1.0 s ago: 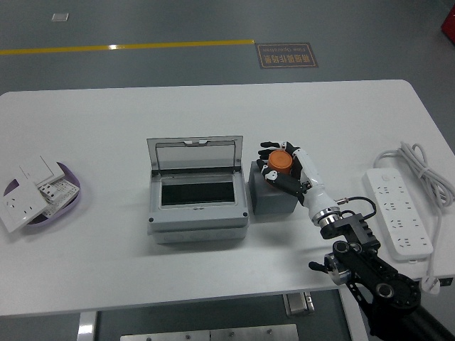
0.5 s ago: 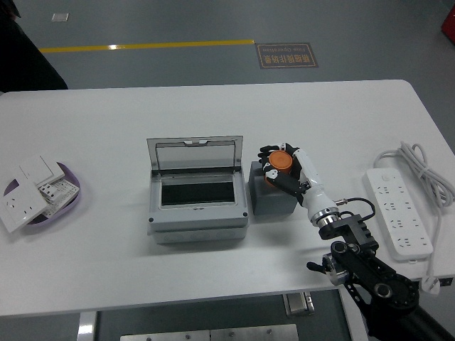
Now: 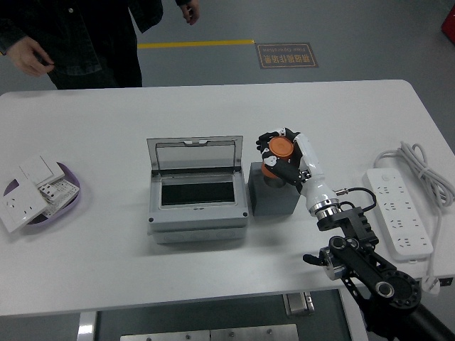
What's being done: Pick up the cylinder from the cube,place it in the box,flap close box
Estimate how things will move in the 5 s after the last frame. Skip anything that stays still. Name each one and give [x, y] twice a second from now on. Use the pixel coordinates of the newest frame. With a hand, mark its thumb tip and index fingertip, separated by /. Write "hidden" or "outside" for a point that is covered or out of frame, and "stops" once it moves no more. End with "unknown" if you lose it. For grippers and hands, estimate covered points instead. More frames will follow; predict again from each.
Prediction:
orange cylinder: [277, 156] [239, 154] [205, 173] [202, 182] [204, 185] [207, 198] stops
transparent hinged box lid: [196, 153] [196, 153] [196, 153] [196, 153] [196, 153] [196, 153] [196, 156] [196, 156] [195, 161] [195, 174] [198, 186]
white and black robot hand: [264, 148]/[259, 139] [219, 154]/[212, 143] [184, 182]/[175, 171] [183, 194]/[173, 181] [186, 197]/[169, 178] [178, 203]/[166, 178] [181, 128]/[183, 104] [188, 144]/[187, 121] [187, 161]/[184, 139] [190, 181]/[187, 161] [196, 189]/[192, 174]
human hand on the left: [53, 63]/[48, 71] [146, 114]/[135, 140] [174, 138]/[149, 175] [174, 138]/[149, 175] [174, 138]/[149, 175] [174, 138]/[149, 175] [176, 139]/[149, 175] [176, 139]/[150, 175] [176, 140]/[149, 174] [170, 134]/[145, 165] [140, 85]/[118, 116]
human hand on the right: [188, 20]/[191, 23] [234, 89]/[240, 101] [224, 137]/[245, 169] [226, 136]/[244, 171] [227, 136]/[244, 171] [227, 136]/[244, 171] [227, 138]/[245, 172] [227, 138]/[245, 172] [228, 138]/[245, 172] [226, 134]/[244, 162] [214, 103]/[225, 119]

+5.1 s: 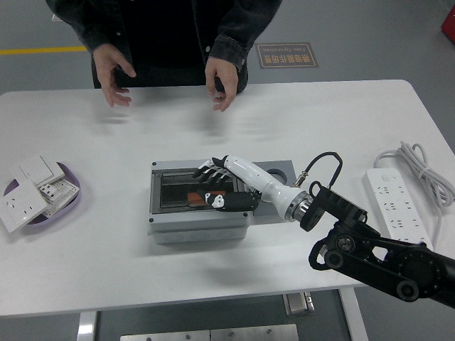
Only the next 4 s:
white and black robot hand: [198, 191]/[193, 176] [238, 138]/[233, 122] [312, 115]/[308, 98] [338, 120]/[344, 102] [326, 122]/[336, 105] [341, 116]/[350, 98] [351, 107]/[365, 88] [352, 108]/[365, 89] [351, 110]/[363, 92]
human hand on the left: [134, 75]/[113, 106] [11, 60]/[2, 68] outside outside outside outside outside outside outside

